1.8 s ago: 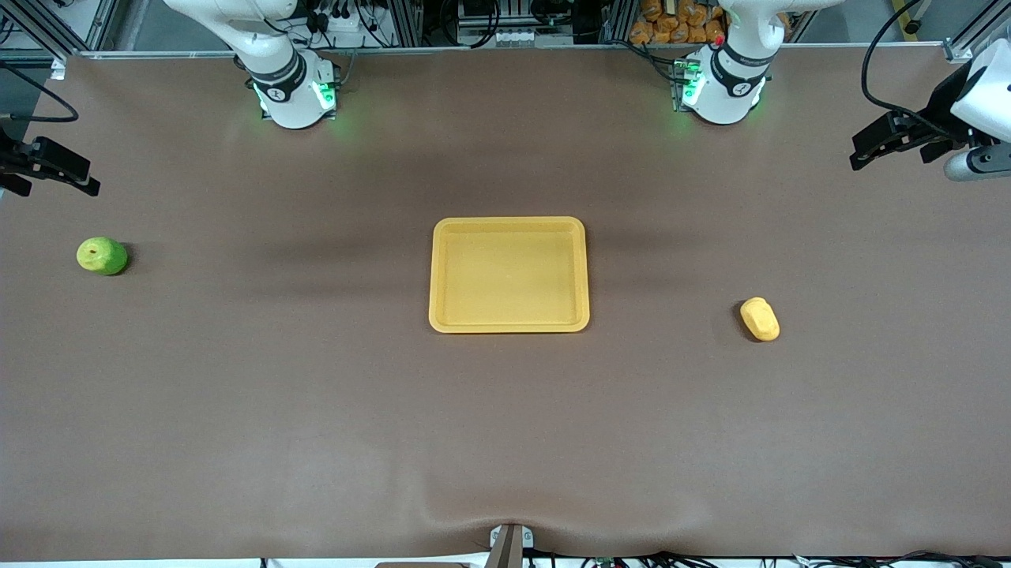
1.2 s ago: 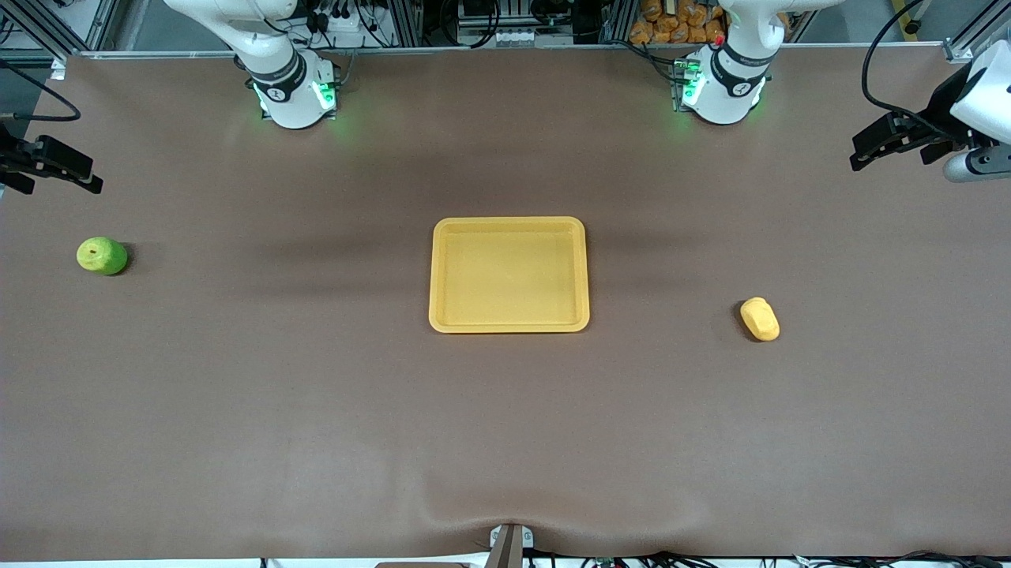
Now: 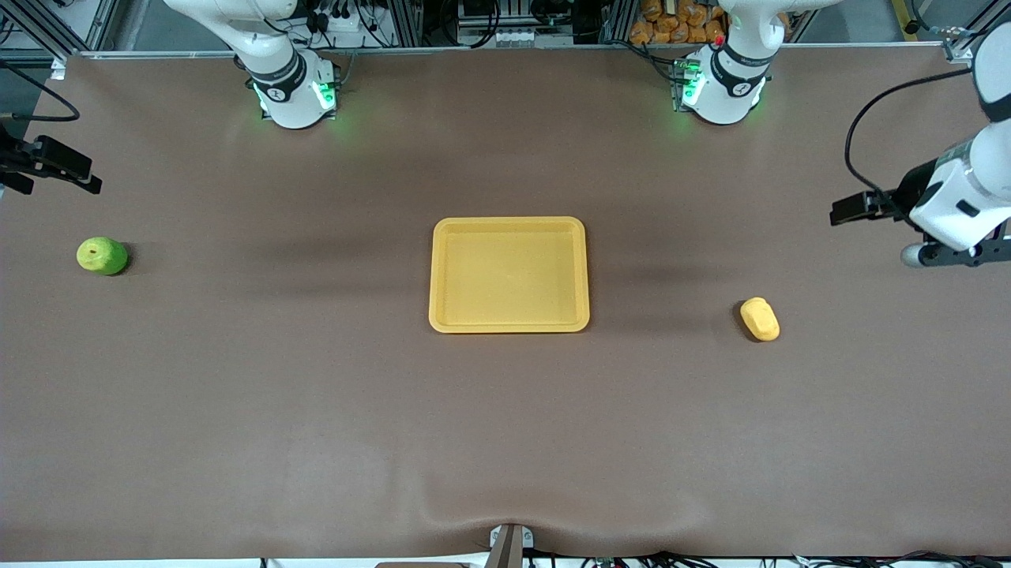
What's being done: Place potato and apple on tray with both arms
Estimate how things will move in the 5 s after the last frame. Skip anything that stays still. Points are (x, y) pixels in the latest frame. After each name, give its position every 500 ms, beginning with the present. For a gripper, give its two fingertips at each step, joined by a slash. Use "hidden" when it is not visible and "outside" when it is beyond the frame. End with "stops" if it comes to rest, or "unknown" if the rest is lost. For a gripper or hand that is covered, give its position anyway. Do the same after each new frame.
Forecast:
yellow potato: (760, 319) (760, 319) (760, 319) (760, 319) (760, 319) (758, 319) (747, 317) (736, 316) (716, 313) (656, 301) hidden
robot's left gripper: (840, 223)/(900, 218) (818, 257)/(873, 250) (806, 276)/(856, 267) (793, 299)/(837, 288) (774, 313)/(814, 301) (763, 325)/(800, 314) (759, 327)/(786, 318) (749, 327)/(770, 322) (711, 321)/(734, 319) (643, 307)/(667, 305) (574, 296)/(597, 292)
robot's right gripper: (35, 189)/(98, 188) (22, 192)/(87, 192) (8, 195)/(75, 195) (17, 208)/(82, 208) (31, 223)/(93, 224) (53, 243)/(112, 245) (60, 250)/(113, 255) (63, 249)/(113, 255) (53, 253)/(101, 262) (47, 261)/(93, 267) (40, 267)/(82, 272)

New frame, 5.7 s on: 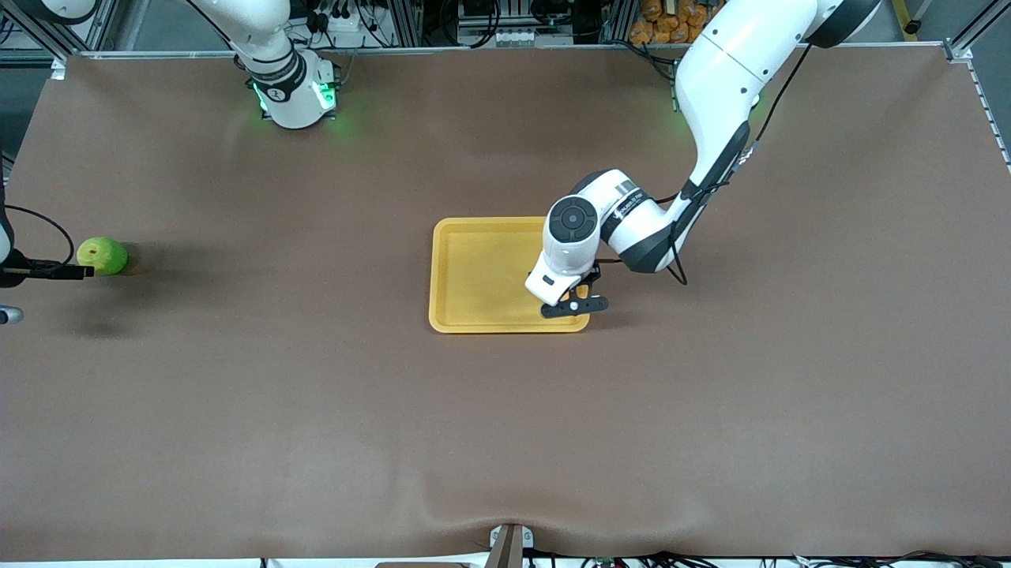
green apple: (103, 256) (103, 256) (103, 256) (103, 256) (103, 256) (99, 258) (113, 262) (150, 261) (194, 256) (241, 251) (289, 245)
robot's left gripper: (552, 291)/(575, 288) (541, 300)/(583, 294) (597, 320)/(645, 309) (672, 325)/(724, 311) (733, 324)/(787, 306) (810, 296)/(874, 283) (849, 215)/(922, 202) (905, 184)/(973, 175) (893, 175)/(960, 168) (867, 175)/(934, 170) (845, 175)/(911, 170)
robot's right gripper: (50, 265)/(90, 271) (61, 258)/(98, 264) (74, 254)/(110, 261) (85, 253)/(117, 259) (88, 252)/(119, 256) (79, 259)/(112, 259) (93, 264)/(128, 259) (133, 264)/(169, 258) (179, 260)/(216, 254) (225, 254)/(263, 250) (274, 245)/(313, 243)

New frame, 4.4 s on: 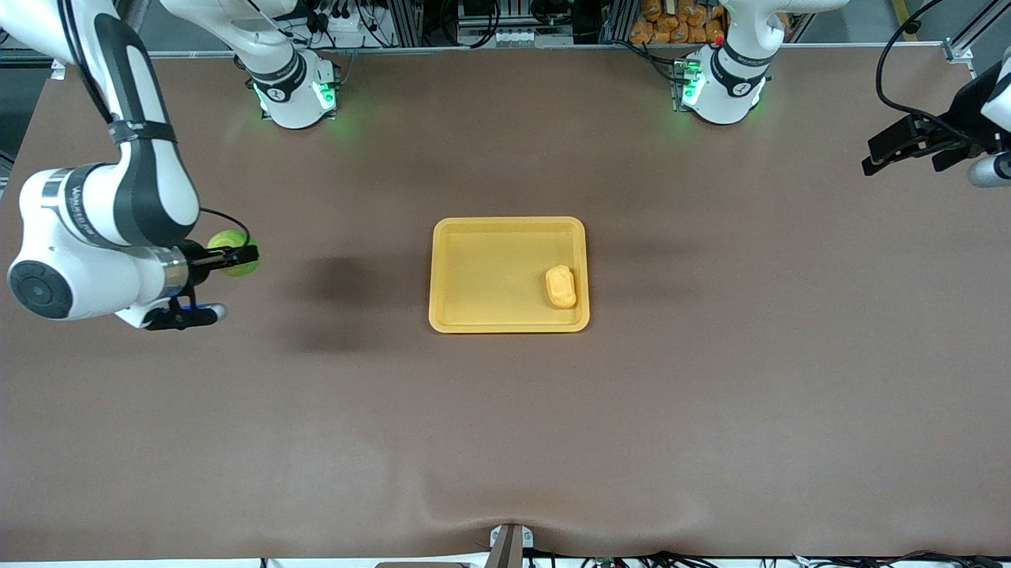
green apple: (232, 252) (281, 246) (328, 245) (373, 251) (419, 256) (450, 263) (460, 269) stops
robot's left gripper: (873, 175)/(941, 170) (846, 175)/(913, 170) (844, 175)/(910, 170) (846, 177)/(912, 171) (848, 184)/(912, 178) (846, 185)/(911, 179) (845, 185)/(910, 179) (846, 185)/(910, 179) (846, 185)/(910, 179) (846, 185)/(910, 179) (860, 184)/(928, 177)
robot's right gripper: (217, 256)/(254, 251) (265, 246)/(303, 245) (317, 243)/(357, 245) (382, 244)/(419, 249) (410, 252)/(446, 259) (436, 258)/(470, 266) (444, 264)/(476, 273) (442, 264)/(479, 276) (436, 259)/(475, 272) (414, 253)/(455, 269) (384, 250)/(427, 267)

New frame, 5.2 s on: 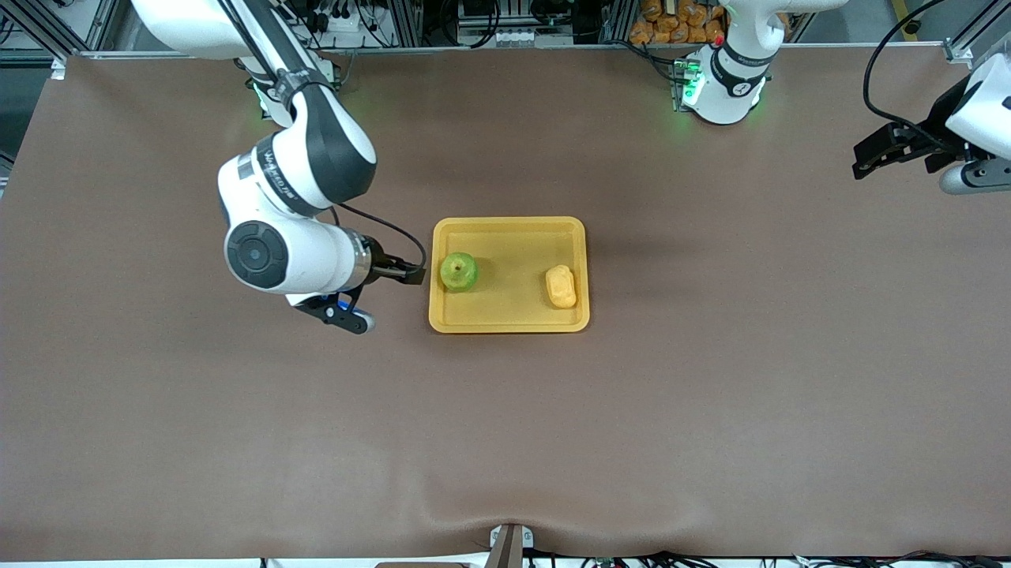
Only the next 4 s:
robot's right gripper: (373, 253)/(418, 270) (309, 258)/(354, 277) (261, 254)/(307, 272) (203, 247)/(251, 269) (159, 251)/(215, 262) (88, 225)/(153, 228) (60, 199)/(125, 199) (81, 180)/(143, 180) (72, 181)/(136, 180)

